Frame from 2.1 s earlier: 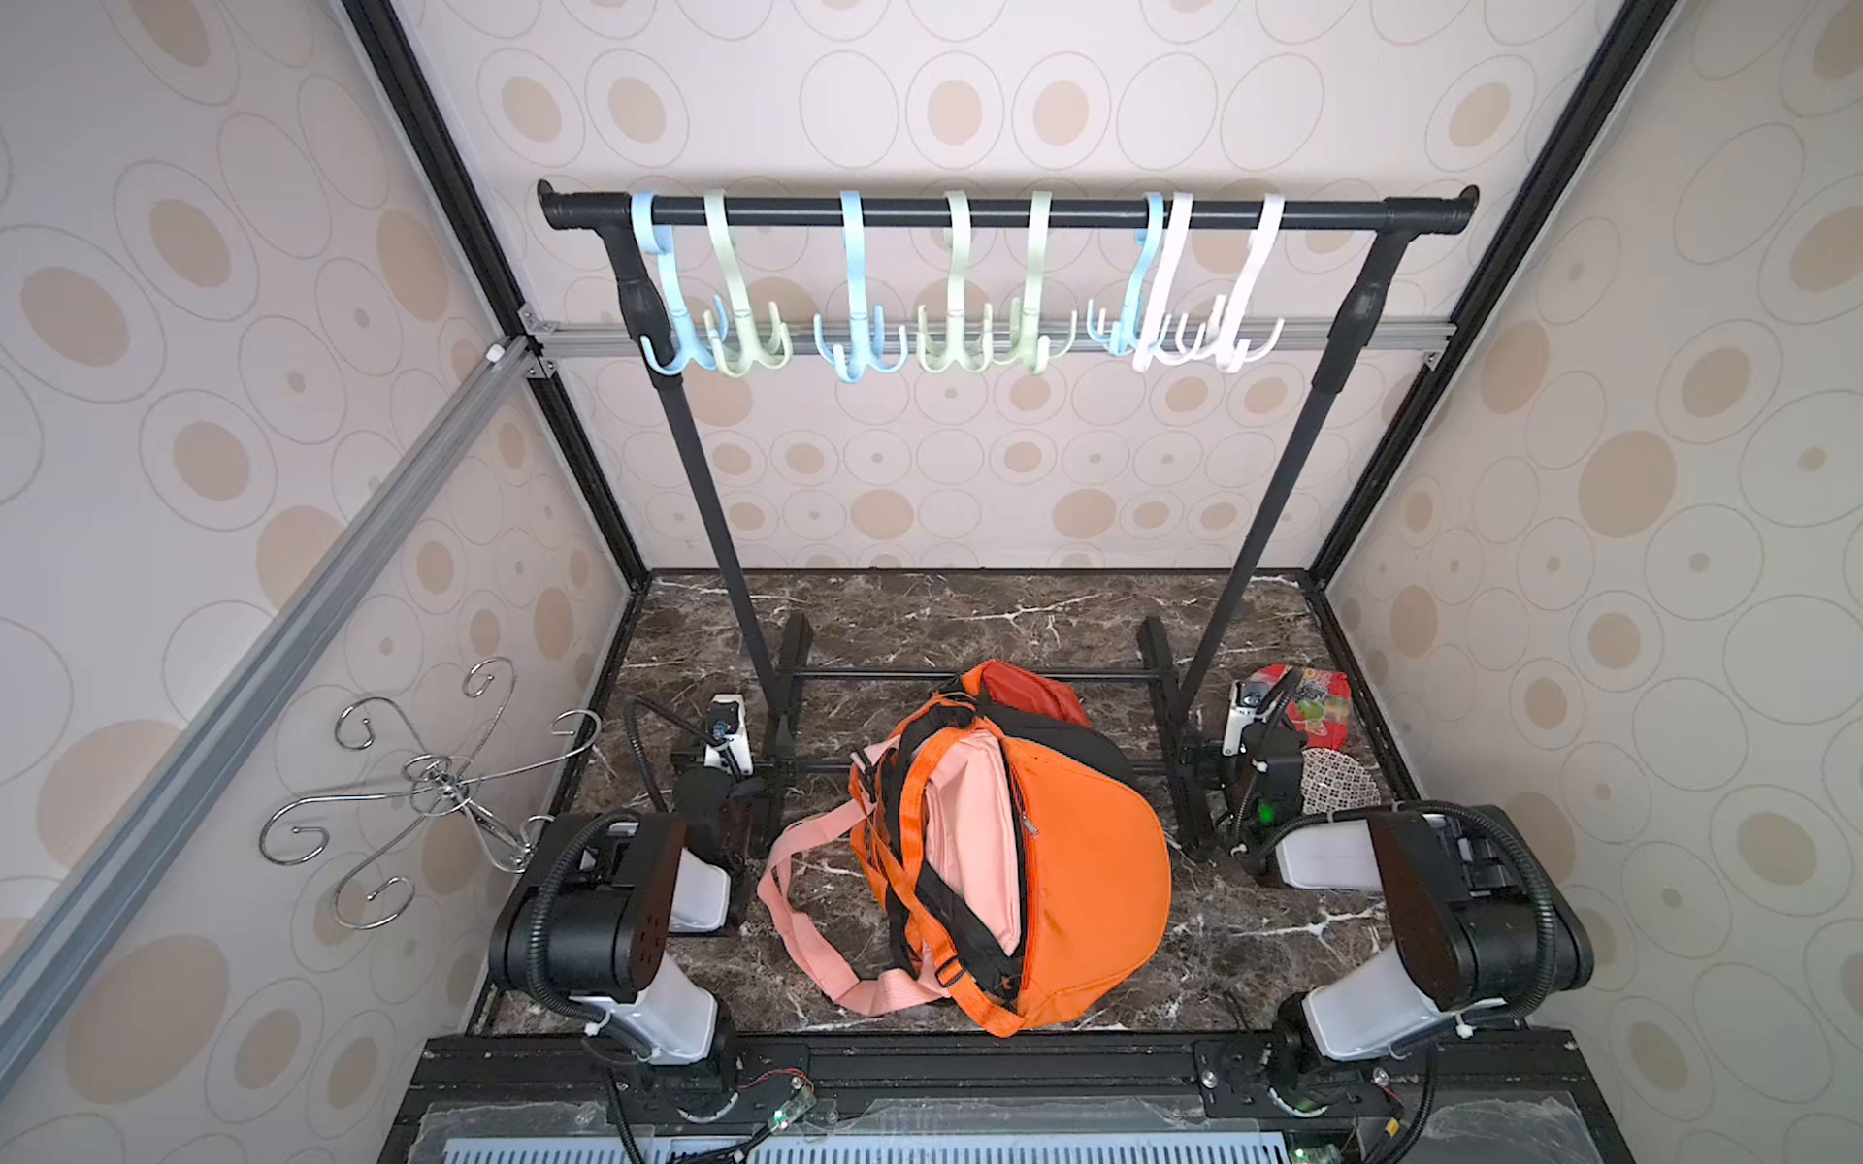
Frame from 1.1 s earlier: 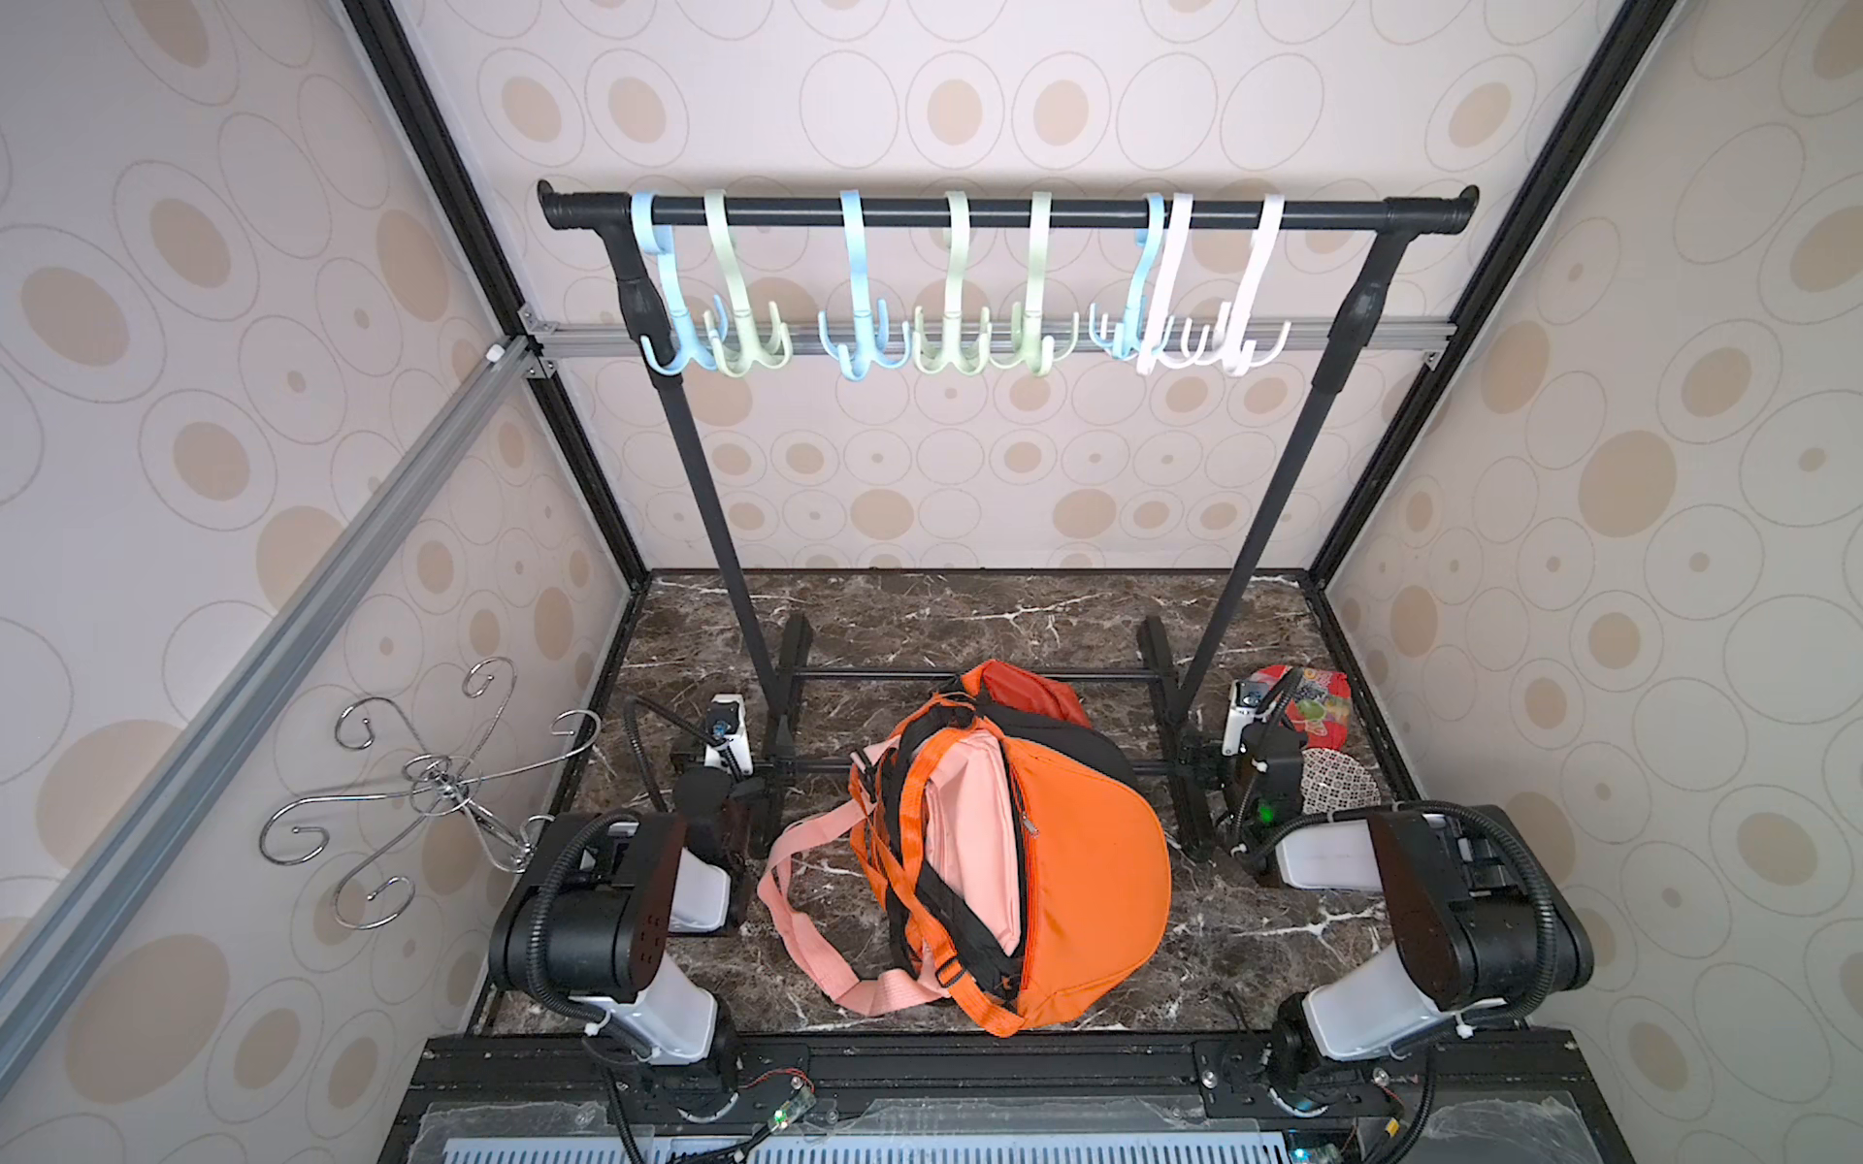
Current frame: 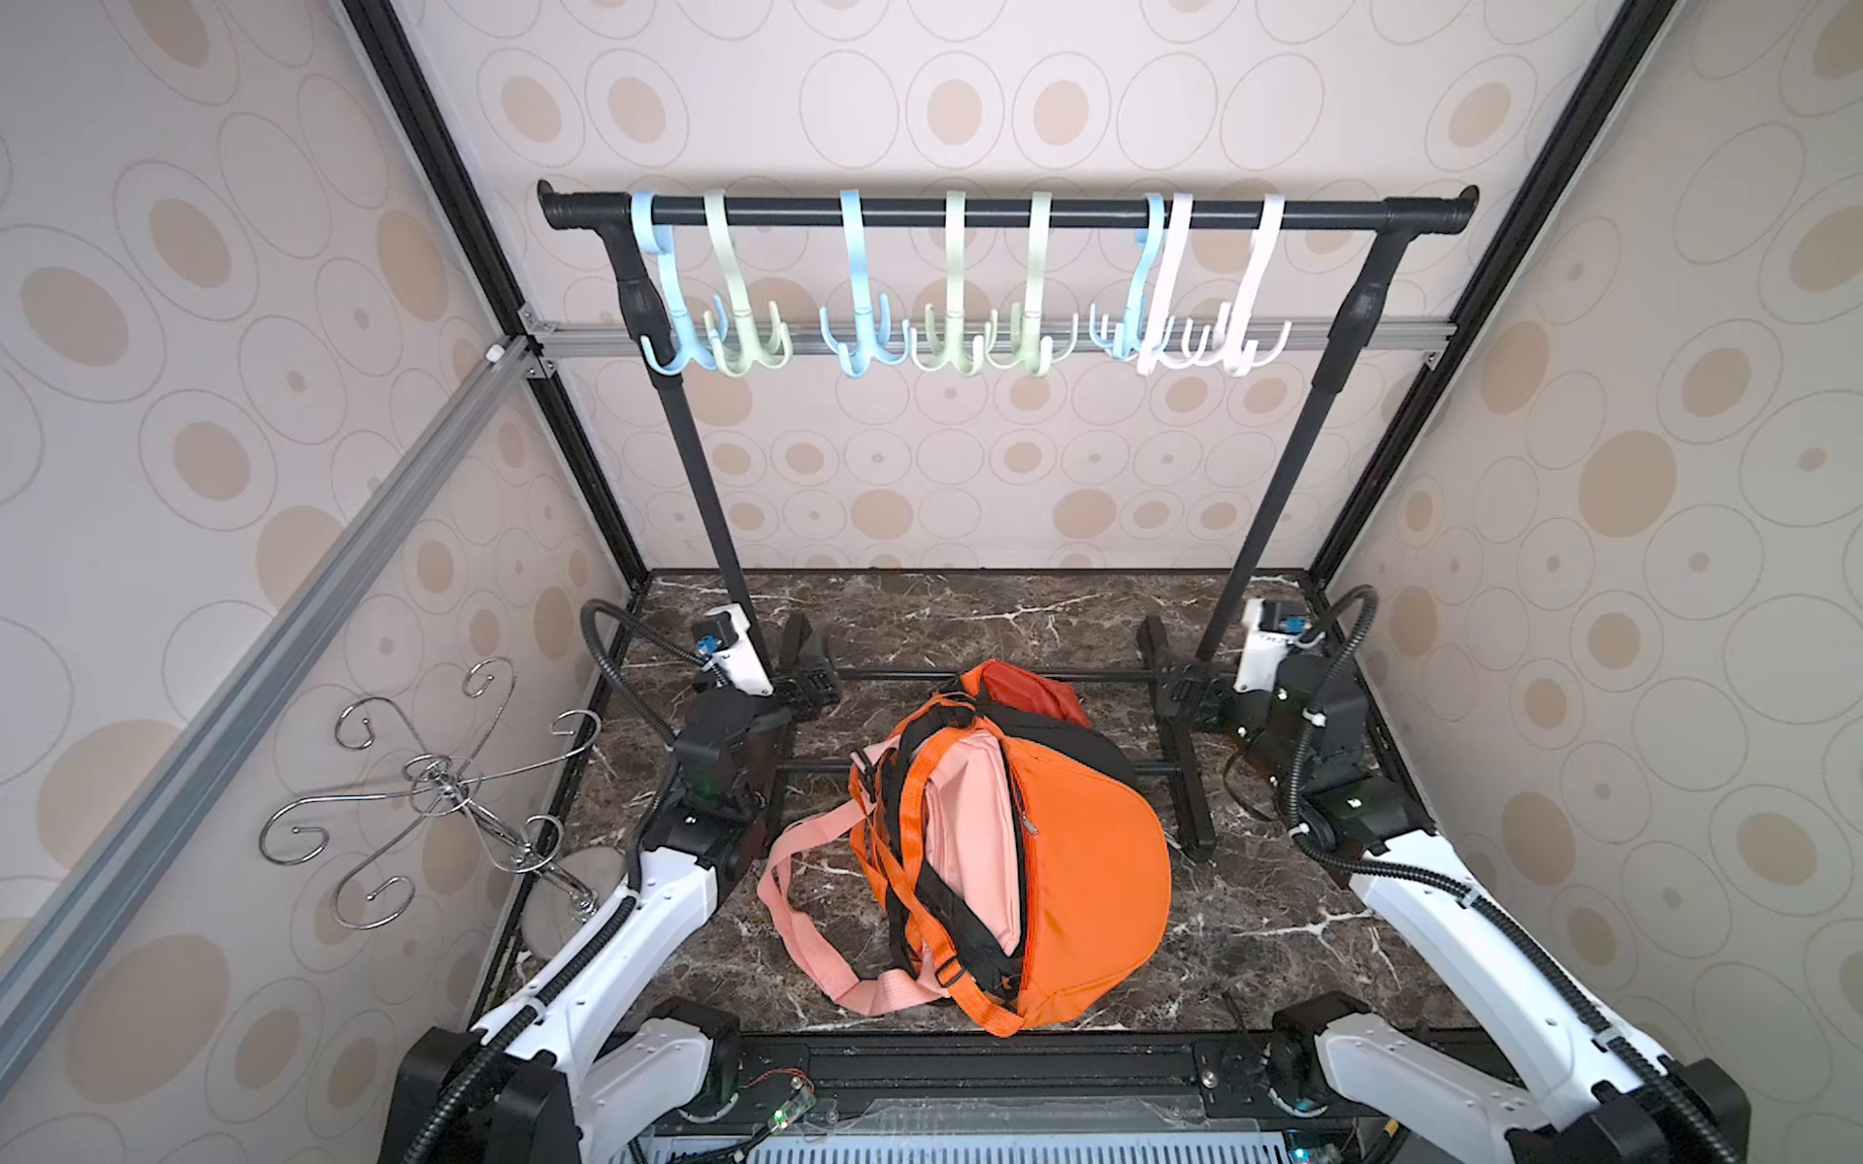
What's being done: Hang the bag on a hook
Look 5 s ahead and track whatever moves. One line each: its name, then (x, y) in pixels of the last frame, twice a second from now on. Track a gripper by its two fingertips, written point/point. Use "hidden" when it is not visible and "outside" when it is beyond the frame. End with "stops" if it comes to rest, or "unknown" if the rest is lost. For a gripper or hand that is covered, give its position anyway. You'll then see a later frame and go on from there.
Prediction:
orange shoulder bag: (1068, 873) (1068, 873) (1068, 873) (1068, 873) (1068, 873) (1067, 866) (1069, 842) (1075, 772) (1049, 727) (1083, 780) (1048, 733)
left gripper: (812, 658)/(838, 693) (914, 774)/(926, 821) (936, 837)/(940, 893) (924, 841)/(933, 898) (905, 878)/(913, 923) (912, 846)/(917, 869) (939, 759)/(944, 771) (1035, 595)/(1040, 606) (1127, 559)/(1129, 571) (1144, 591)/(1141, 602) (1039, 640)/(1030, 658)
right gripper: (1153, 704)/(1176, 666) (1116, 741)/(1130, 698) (1103, 751)/(1114, 707) (1098, 762)/(1110, 715) (1089, 760)/(1100, 713) (1089, 760)/(1100, 713) (1094, 751)/(1107, 705) (1121, 716)/(1140, 672) (1143, 708)/(1167, 663) (1121, 652)/(1150, 614) (1153, 605)/(1164, 594)

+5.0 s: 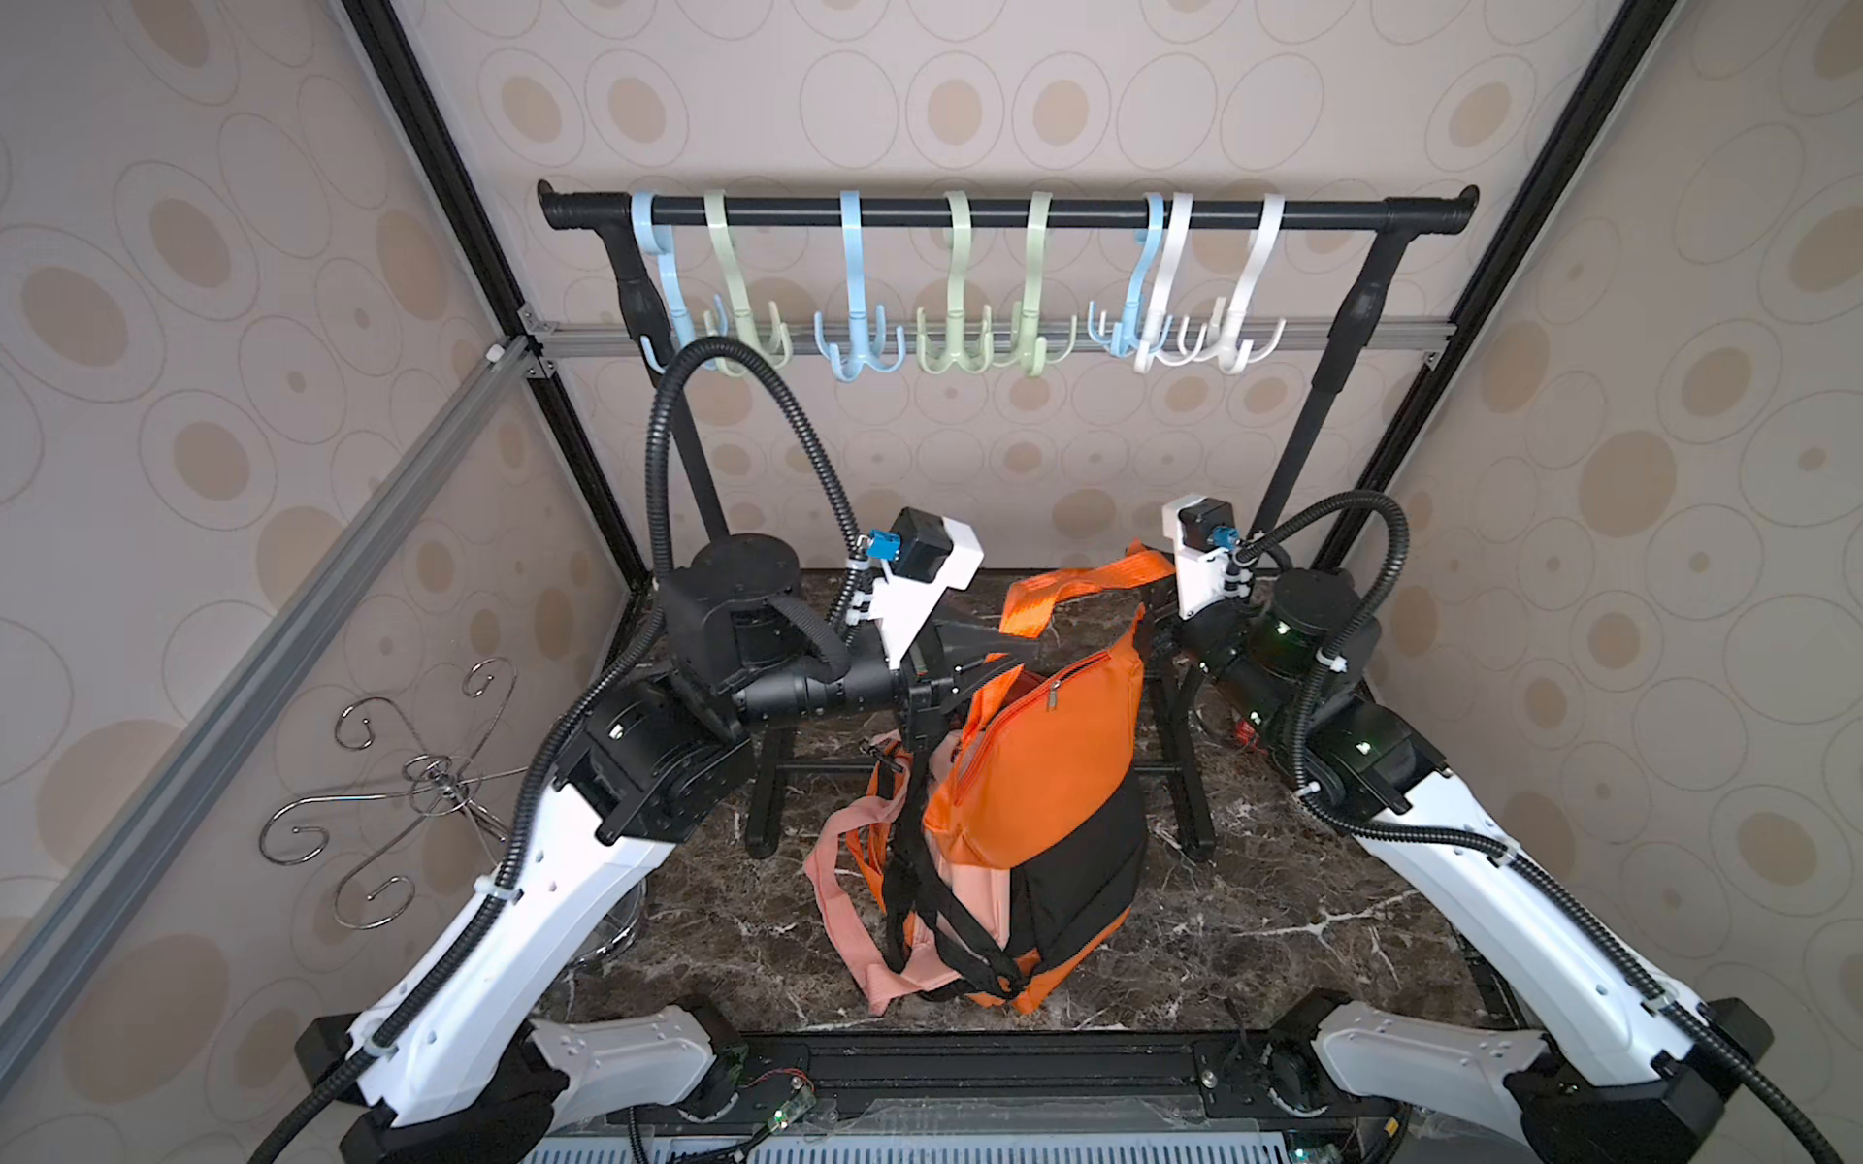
orange shoulder bag: (1048, 733) (1147, 693) (1118, 702) (1128, 704) (1118, 717) (1100, 733) (1106, 739) (1141, 716) (1164, 668) (1186, 621) (1216, 591)
left gripper: (1039, 640)/(1030, 658) (958, 669)/(946, 722) (1082, 679)/(1109, 710) (1078, 662)/(1095, 682) (1065, 621)/(1075, 636) (1057, 576)/(1065, 588) (1100, 553)/(1109, 565) (1161, 501)/(1170, 512) (1169, 463)/(1179, 474) (1177, 426)/(1189, 435) (1169, 429)/(1181, 438)
right gripper: (1153, 605)/(1164, 594) (1196, 599)/(1208, 588) (1189, 590)/(1201, 578) (1183, 588)/(1195, 576) (1192, 602)/(1204, 590) (1205, 620)/(1217, 608) (1182, 570)/(1193, 559) (1255, 527)/(1266, 515) (1270, 446)/(1282, 434) (1286, 365)/(1298, 354) (1329, 329)/(1341, 318)

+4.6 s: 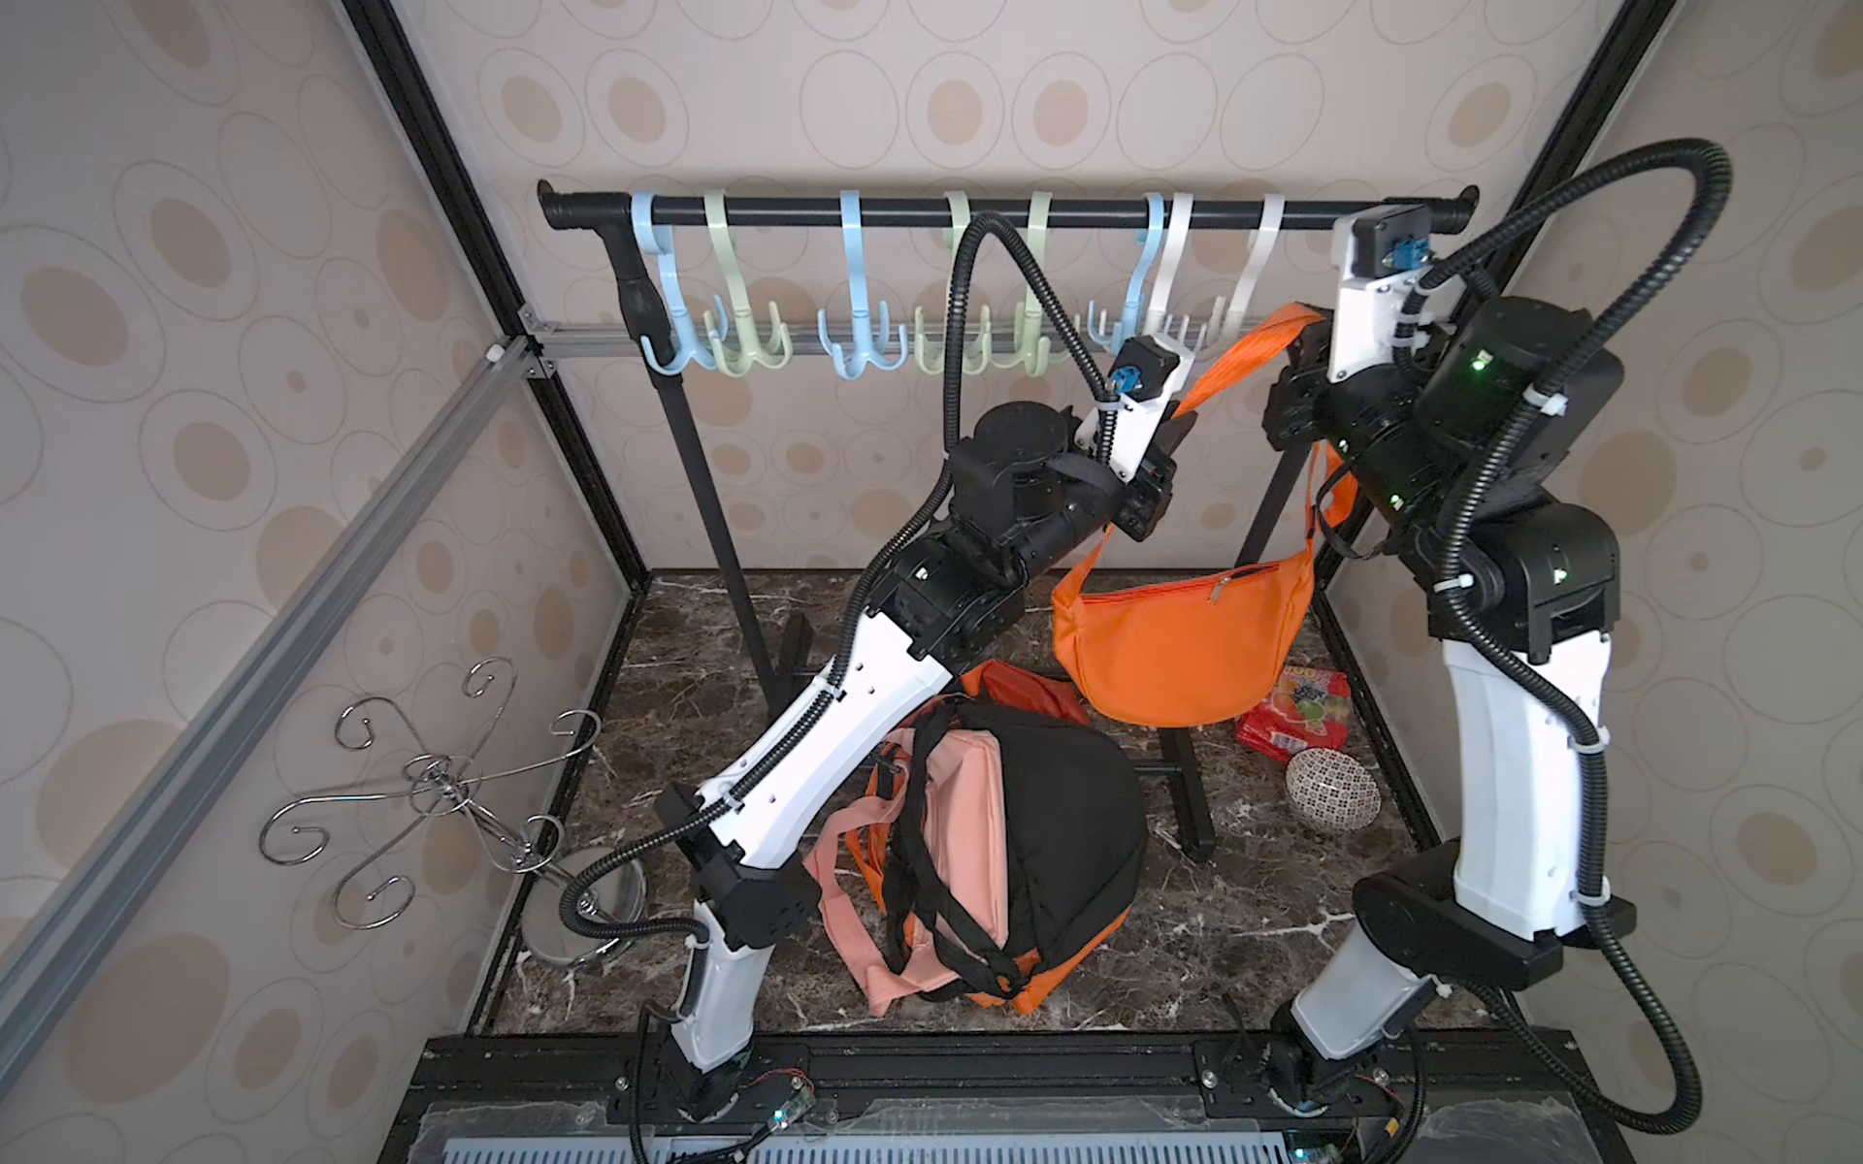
orange shoulder bag: (1191, 611) (1222, 586) (1222, 567) (1186, 574) (1167, 597) (1155, 611) (1147, 616) (1142, 613) (1135, 607) (1116, 599) (1112, 603)
left gripper: (1179, 419)/(1191, 428) (1166, 432)/(1178, 440) (1160, 428)/(1171, 436) (1155, 431)/(1167, 439) (1153, 455)/(1164, 464) (1143, 473)/(1154, 482) (1126, 463)/(1138, 471) (1121, 451)/(1133, 460) stops
right gripper: (1290, 349)/(1301, 338) (1339, 324)/(1351, 313) (1323, 306)/(1334, 294) (1270, 336)/(1282, 327) (1236, 399)/(1248, 391) (1217, 452)/(1228, 441) (1207, 460)/(1232, 439) (1199, 470)/(1233, 454) (1191, 484)/(1232, 477) (1170, 505)/(1225, 490) (1178, 468)/(1215, 450)

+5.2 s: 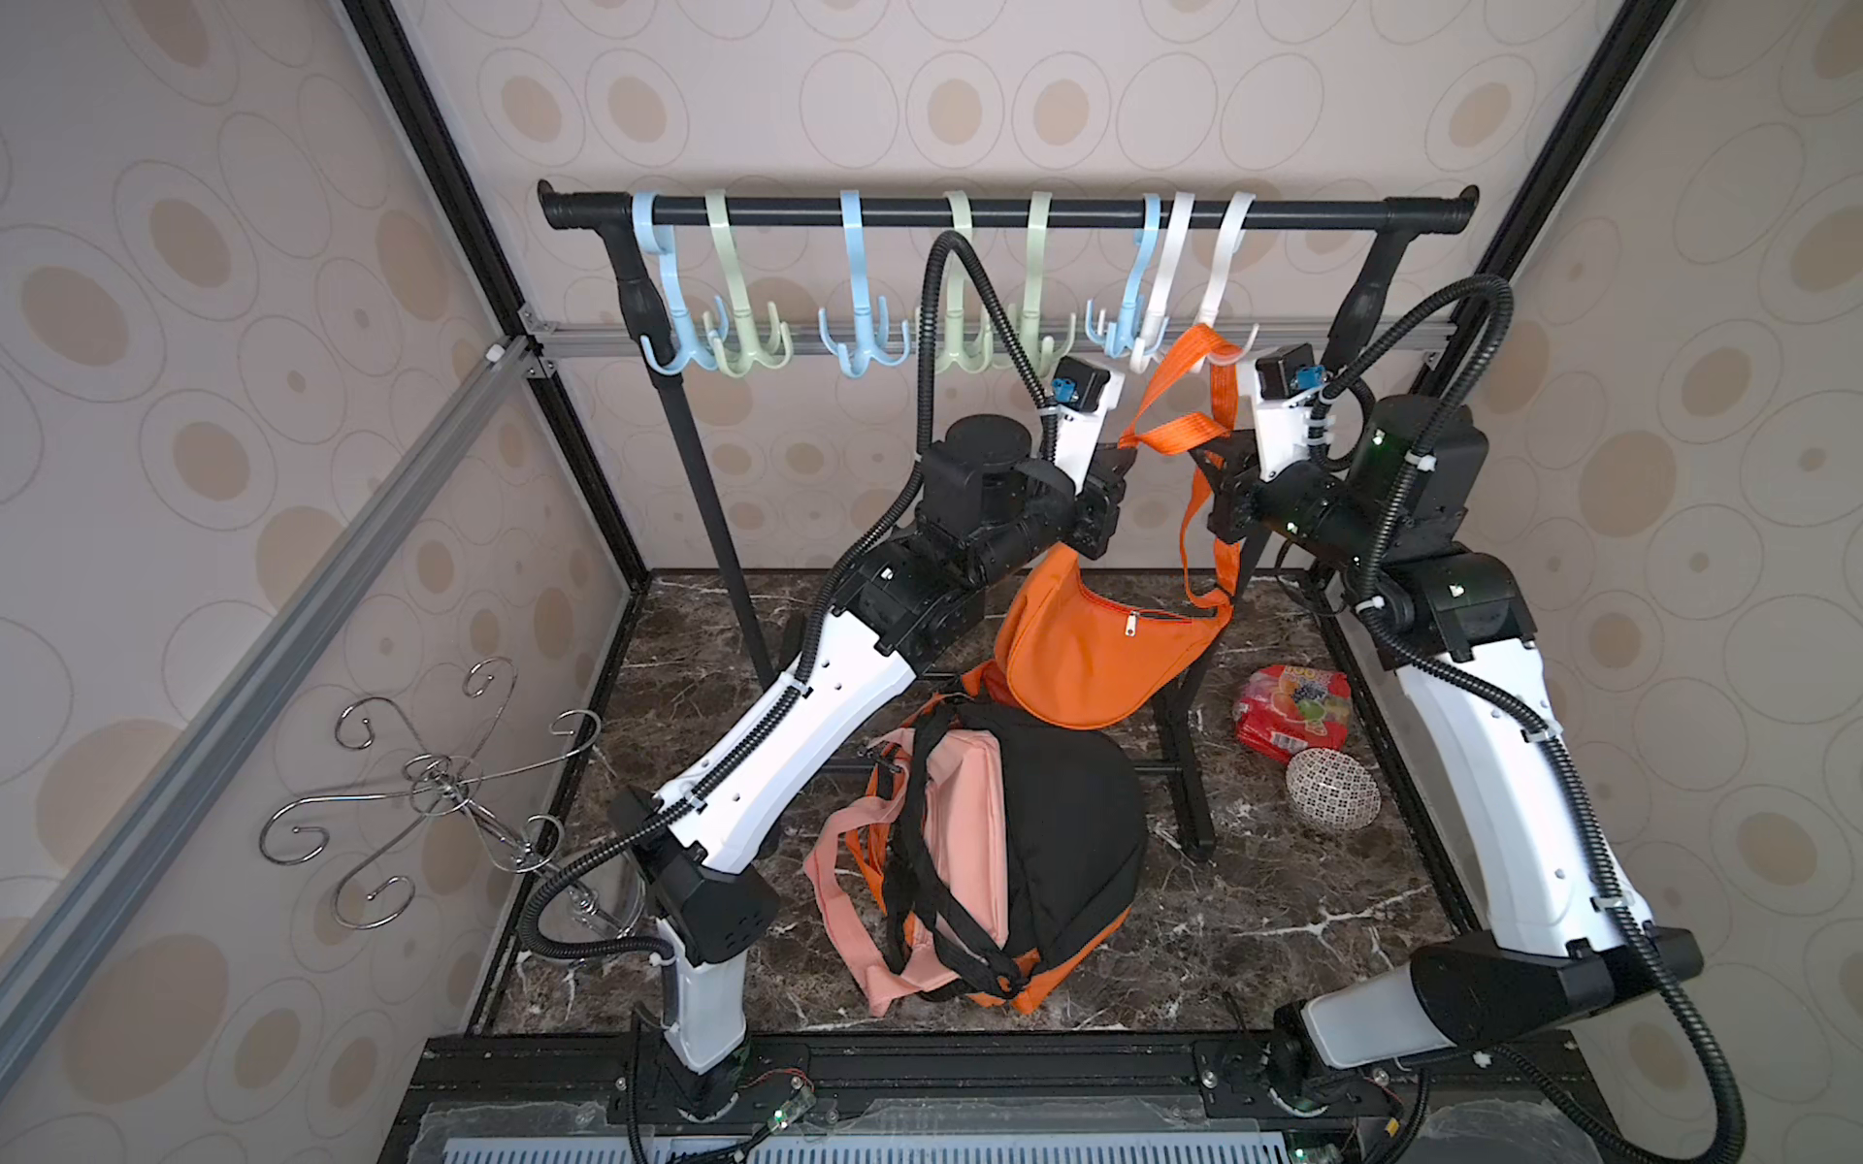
orange shoulder bag: (1112, 605) (1144, 587) (1154, 581) (1147, 573) (1127, 566) stops
white plastic hook: (1217, 294) (1219, 288) (1214, 275) (1212, 268) (1199, 260) stops
blue plastic hook: (1129, 297) (1129, 296) (1125, 290) (1120, 287) (1113, 285) (1114, 289) (1115, 293) (1115, 294) (1115, 294) (1113, 291) (1077, 286)
white plastic hook: (1156, 297) (1155, 296) (1152, 290) (1151, 284) (1143, 278) (1139, 282) (1138, 289) (1138, 291) (1138, 291) (1137, 291) (1118, 289)
left gripper: (1124, 442)/(1135, 451) (1131, 431)/(1142, 440) (1123, 398)/(1134, 407) (1119, 394)/(1124, 405) (1106, 395)/(1109, 407) (1107, 410)/(1112, 421) (1106, 439)/(1111, 450) (1033, 393)/(1078, 404) (982, 378)/(1050, 390) (909, 380)/(979, 392) (872, 403)/(948, 420)
right gripper: (1191, 454)/(1208, 442) (1245, 379)/(1259, 368) (1237, 335)/(1252, 323) (1220, 320)/(1237, 308) (1190, 331)/(1210, 319) (1185, 366)/(1219, 357) (1204, 413)/(1259, 397) (1197, 430)/(1262, 406) (1176, 354)/(1233, 335) (1095, 317)/(1145, 300) (1021, 321)/(1080, 302)

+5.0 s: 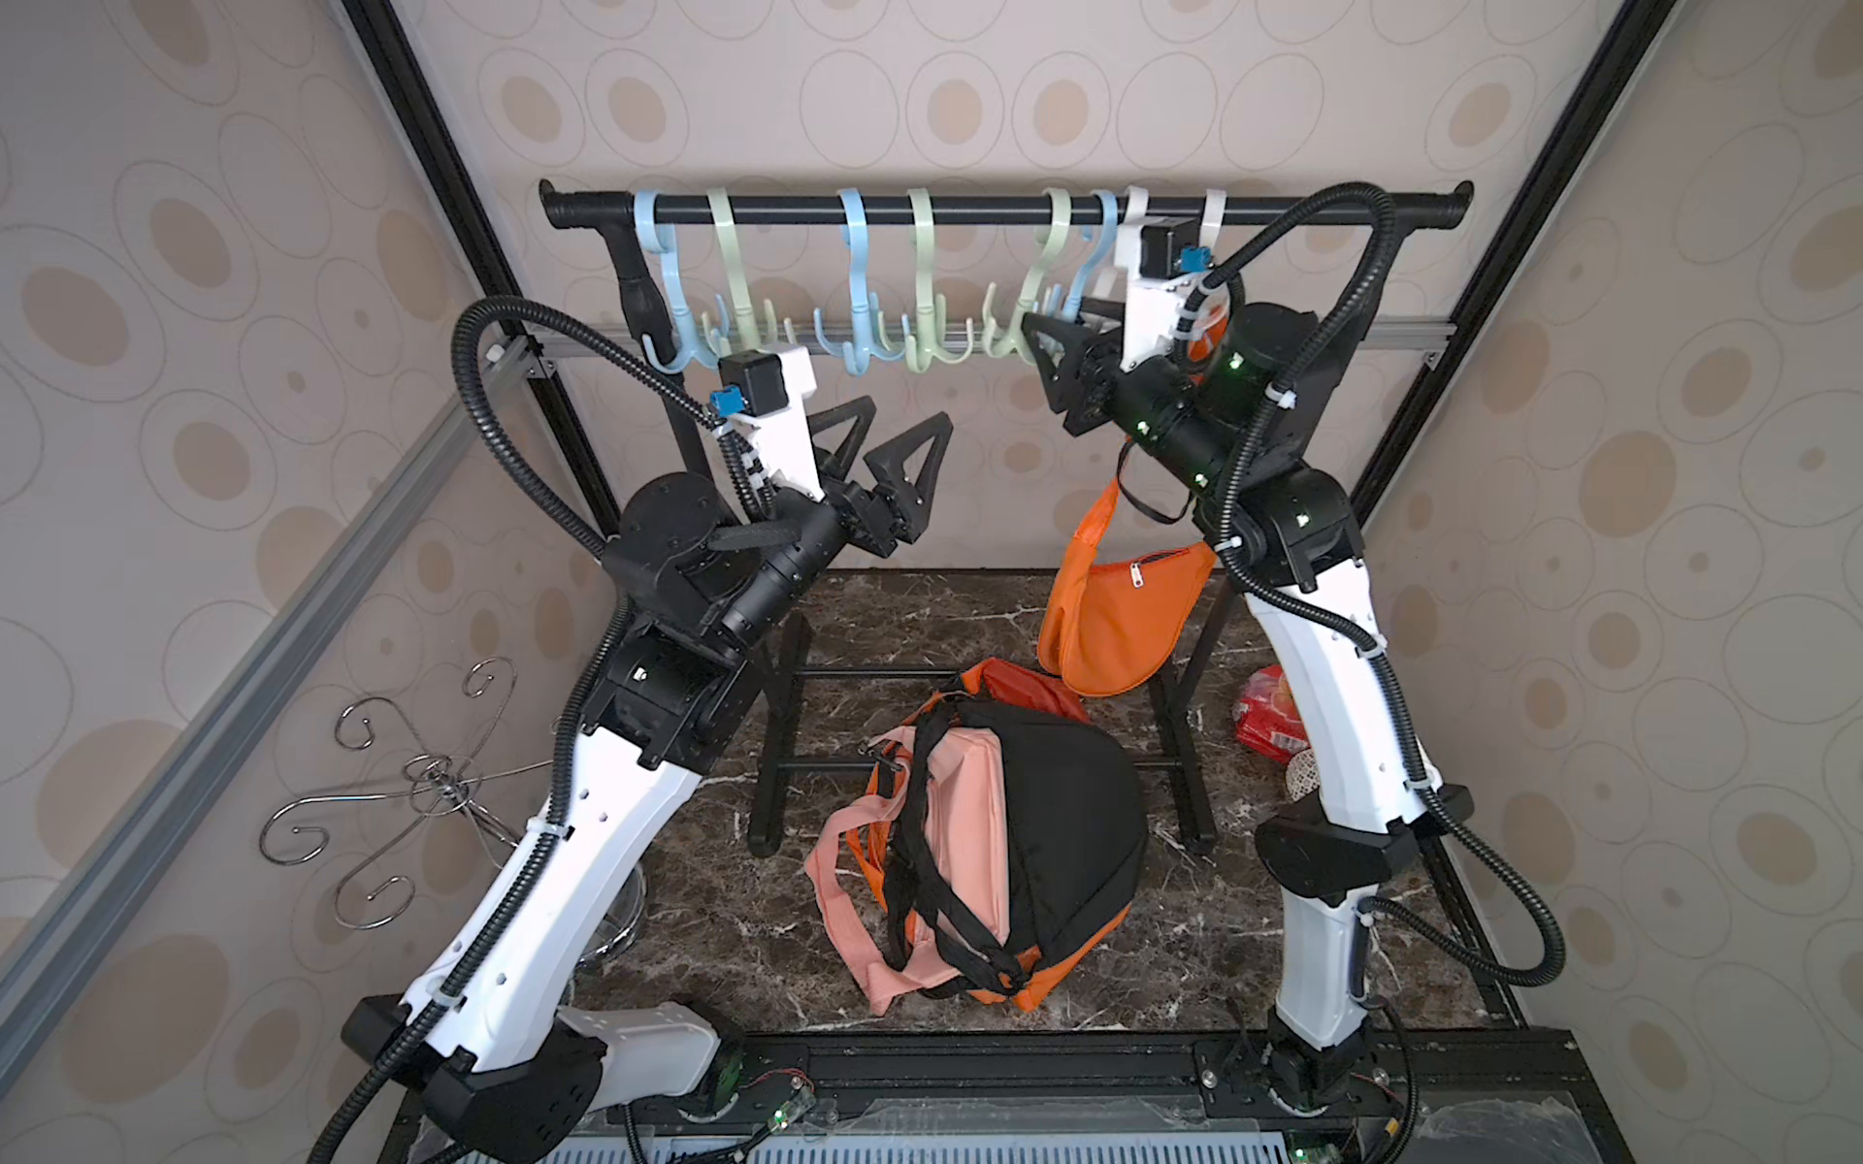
orange shoulder bag: (1127, 576) (1121, 591) (1128, 581) (1135, 572) (1138, 555) (1140, 541) (1138, 539) (1136, 545) stops
black shoulder bag: (1025, 841) (1025, 841) (1025, 841) (1025, 841) (1025, 841) (1025, 841) (1025, 840) (1034, 826) (1046, 777) (963, 688) (935, 626)
blue plastic hook: (1080, 285) (1042, 297) stops
white plastic hook: (1121, 288) (1077, 297) stops
left gripper: (873, 402)/(949, 419) (859, 419)/(940, 439) (868, 570)/(920, 602) (878, 721)/(900, 765) (894, 802)/(903, 852) (907, 815)/(916, 864) (906, 827)/(912, 849) (921, 756)/(927, 770) (977, 620)/(986, 635) (948, 494)/(959, 505) (943, 405)/(955, 414)
right gripper: (1022, 317)/(1080, 300) (1019, 370)/(1080, 332) (1026, 530)/(1082, 498) (1033, 691)/(1085, 665) (1021, 758)/(1072, 736) (1012, 752)/(1063, 730) (1018, 754)/(1067, 731) (1036, 749)/(1082, 723) (1074, 679)/(1117, 658) (1095, 666)/(1133, 680) (1104, 660)/(1139, 698)

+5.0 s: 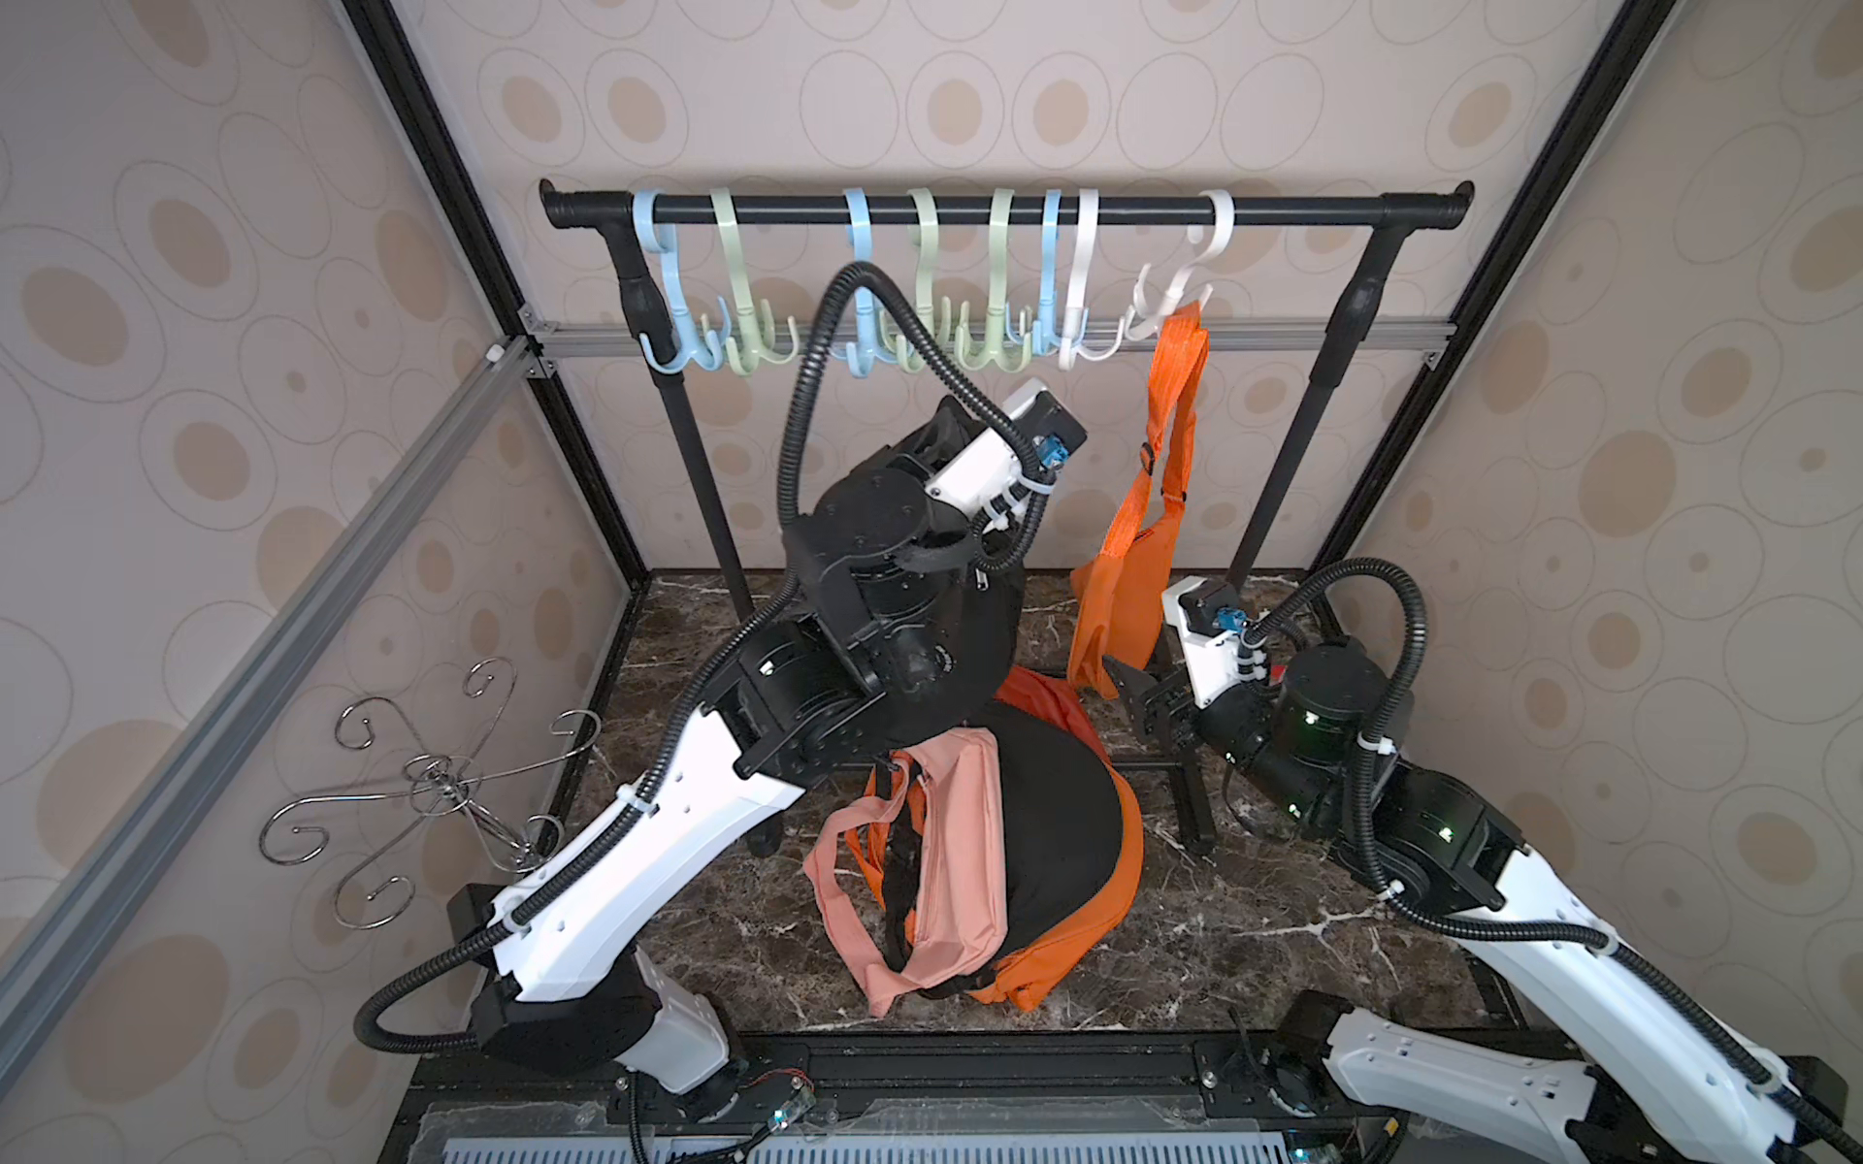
orange shoulder bag: (1129, 556) (1128, 561) (1128, 565) (1131, 565) (1127, 565) (1128, 565) (1130, 569) (1116, 579) (1103, 588) (1107, 581) (1121, 562)
black shoulder bag: (940, 626) (900, 607) (868, 591) (848, 576) (850, 547) (922, 545) (884, 543) (880, 567) (876, 591) (884, 611) (901, 621)
blue plastic hook: (859, 303) (859, 303) (859, 303) hidden hidden (875, 288) (881, 291) (875, 306) (868, 320) (874, 321) (897, 318)
black clothes rack: (996, 489) (996, 489) (996, 489) (996, 489) (996, 489) (996, 489) (993, 491) (979, 503) (966, 514) stops
left gripper: (946, 404)/(958, 413) (888, 355)/(901, 362) (843, 317)/(858, 322) (818, 293)/(833, 299) (804, 282)/(818, 288) (891, 340)/(906, 349) (879, 353)/(894, 362) (866, 372)/(880, 380) (852, 390)/(867, 399) (851, 386)/(867, 396) (863, 381)/(881, 394)
right gripper: (1103, 661)/(1138, 698) (1100, 677)/(1138, 711) (1097, 696)/(1137, 716) (1097, 719)/(1134, 709) (1092, 731)/(1127, 702) (1088, 736)/(1124, 707) (1085, 734)/(1123, 708) (1080, 720)/(1119, 715) (1074, 707)/(1115, 721) (1079, 710)/(1119, 715) (1090, 729)/(1128, 702)

